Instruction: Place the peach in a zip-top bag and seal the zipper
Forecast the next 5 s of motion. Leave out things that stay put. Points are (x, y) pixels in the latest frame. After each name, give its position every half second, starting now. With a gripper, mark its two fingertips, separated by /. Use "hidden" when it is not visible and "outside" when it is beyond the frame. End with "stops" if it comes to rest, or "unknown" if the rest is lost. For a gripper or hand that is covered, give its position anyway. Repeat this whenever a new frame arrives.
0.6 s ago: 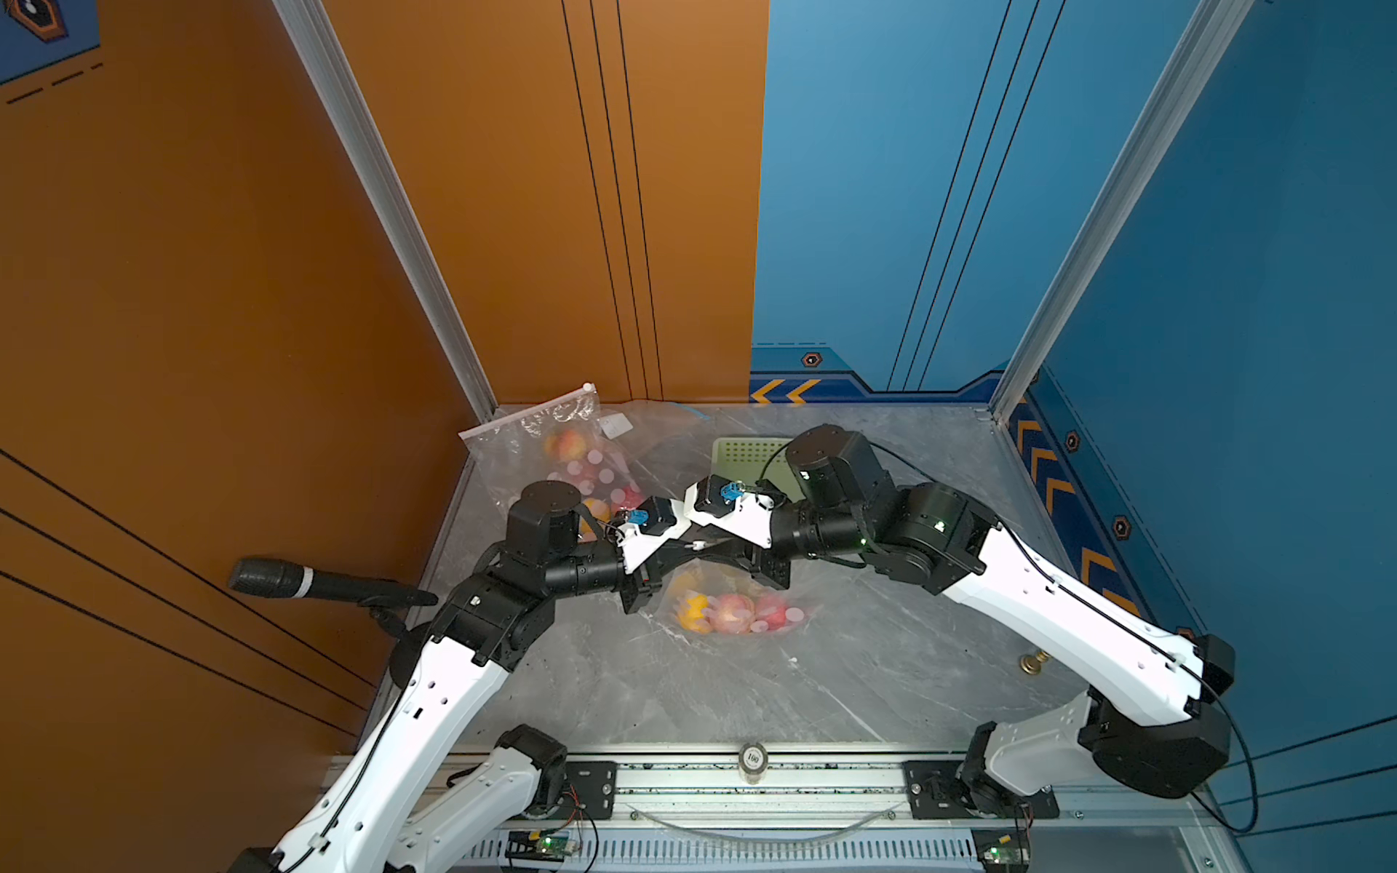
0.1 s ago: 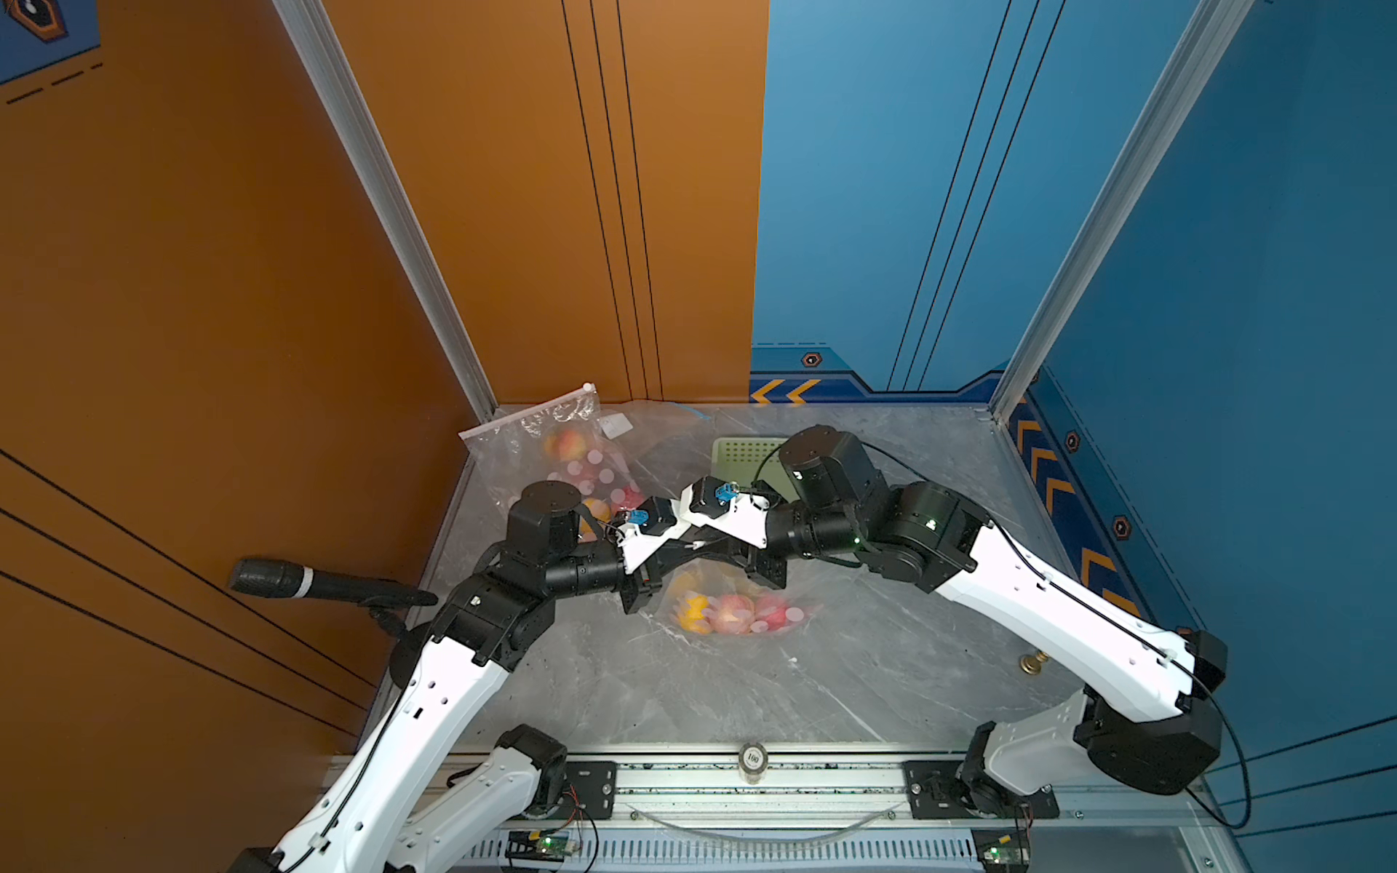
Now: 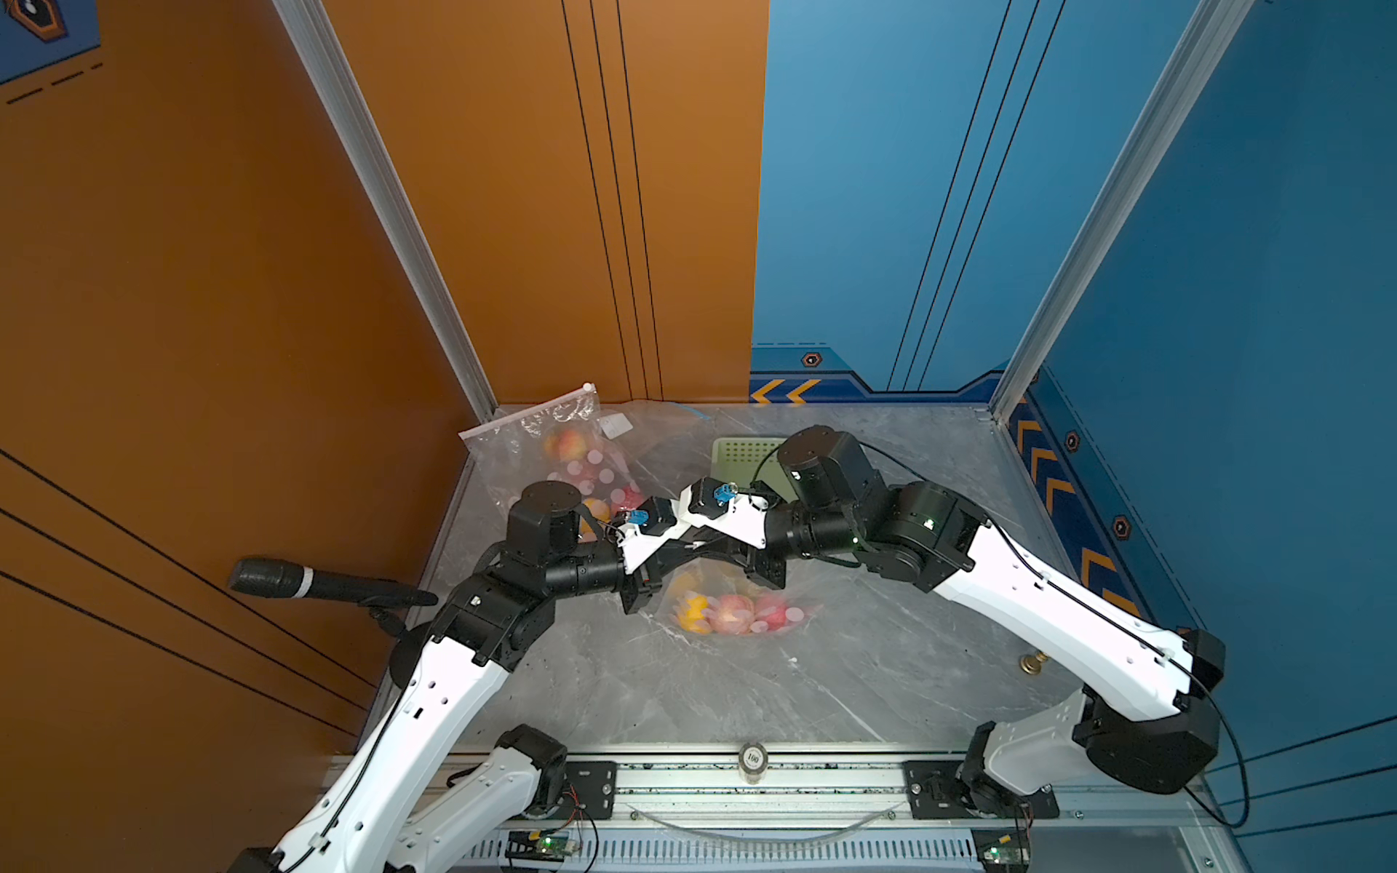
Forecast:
clear zip-top bag with fruit: (731, 591) (731, 591) (731, 591) (731, 591) (730, 590) (729, 588) (728, 586) (726, 581) (722, 575) (716, 570) (706, 562)
robot's left gripper: (701, 551)/(701, 553) (701, 551)/(701, 552) (700, 551)/(700, 552) (700, 550)/(700, 551) (695, 547)/(695, 548) (690, 544)/(691, 545) (682, 543)/(683, 545) (673, 539)/(674, 540) (657, 527)/(657, 528) stops
robot's right gripper: (695, 553)/(697, 541) (699, 546)/(700, 540) (703, 547)/(703, 541) (717, 548)/(718, 542) (725, 545)/(726, 539) (740, 546)/(741, 541) (754, 543)/(755, 538) (787, 533)/(789, 528) (809, 522)/(811, 518) stops

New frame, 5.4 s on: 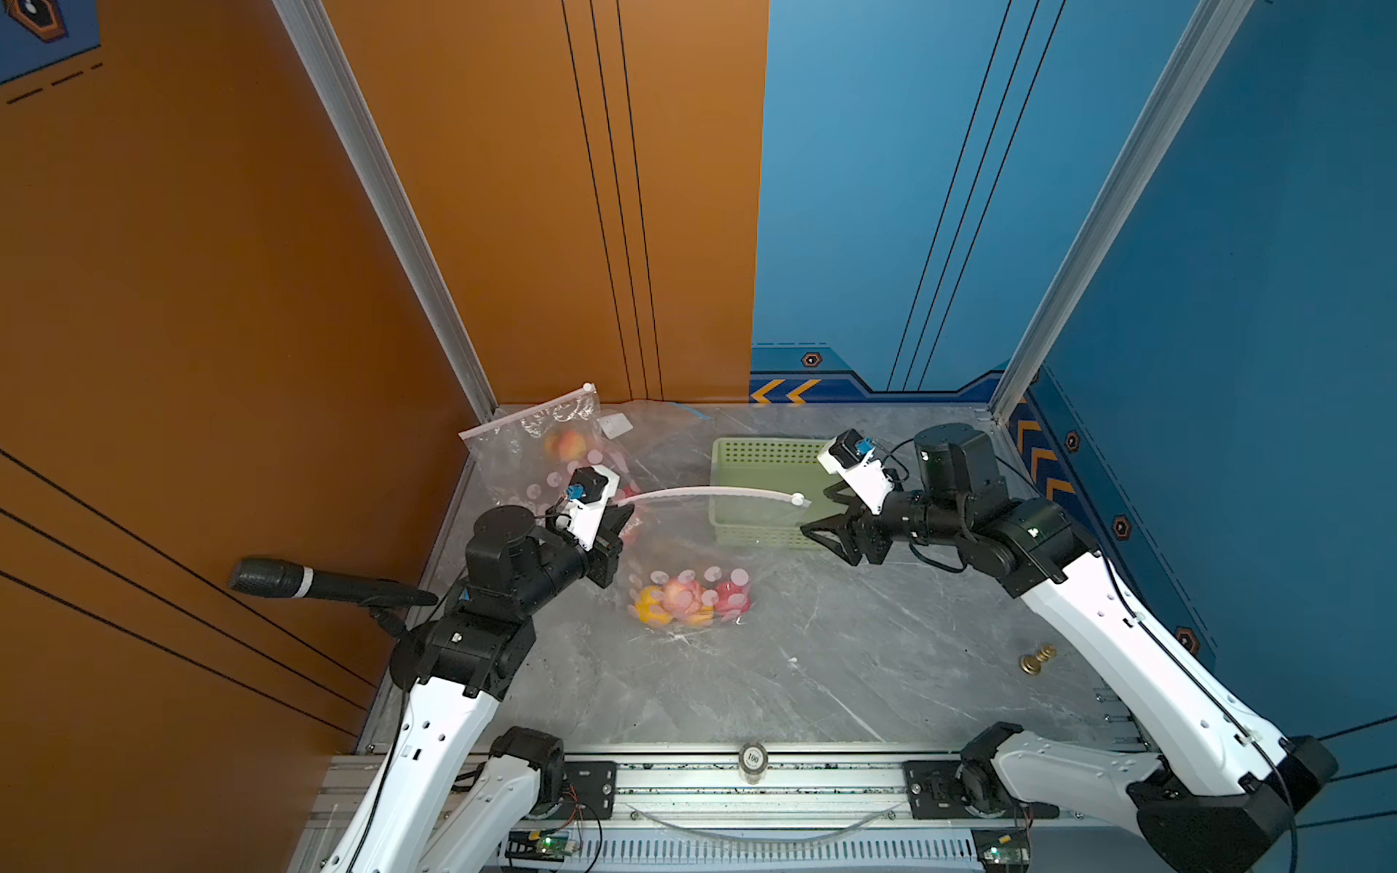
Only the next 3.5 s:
clear zip-top bag with fruit: (698, 557) (640, 526) (596, 514) (585, 520) (583, 522) (583, 526) (605, 522) (613, 524)
robot's left gripper: (631, 507)/(632, 508) (553, 487)/(555, 487) (492, 487)/(497, 485) (468, 505)/(528, 484) (508, 581)/(565, 561) (511, 569)/(566, 555) (536, 538)/(589, 532) (556, 517)/(607, 517)
robot's right gripper: (803, 529)/(825, 496) (815, 506)/(849, 469) (829, 503)/(872, 476) (875, 508)/(938, 493) (928, 548)/(995, 555) (956, 547)/(1017, 566) (921, 532)/(976, 544) (909, 522)/(962, 530)

